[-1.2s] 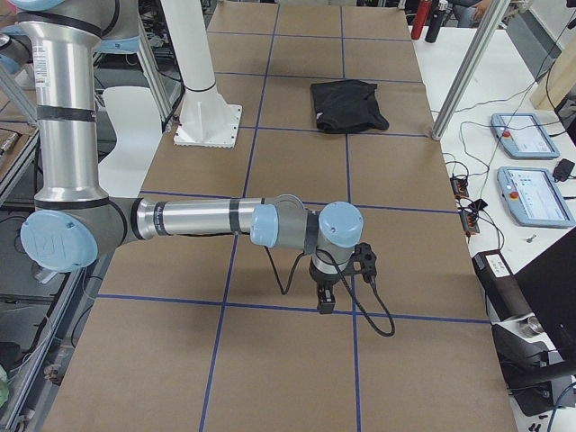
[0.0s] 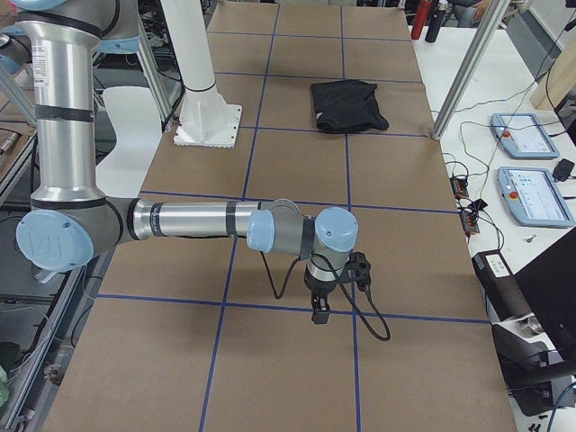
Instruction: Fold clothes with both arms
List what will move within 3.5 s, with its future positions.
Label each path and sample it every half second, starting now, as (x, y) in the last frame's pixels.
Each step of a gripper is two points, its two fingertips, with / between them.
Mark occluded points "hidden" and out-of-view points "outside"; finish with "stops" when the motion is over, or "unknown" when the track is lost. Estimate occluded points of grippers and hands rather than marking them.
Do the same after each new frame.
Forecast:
robot's right gripper: (311, 286)/(316, 318) (309, 287)/(314, 319) (310, 285)/(315, 317) (313, 283)/(318, 315) (313, 282)/(318, 313) (309, 286)/(314, 317) (297, 292)/(301, 325) (295, 294)/(298, 326)

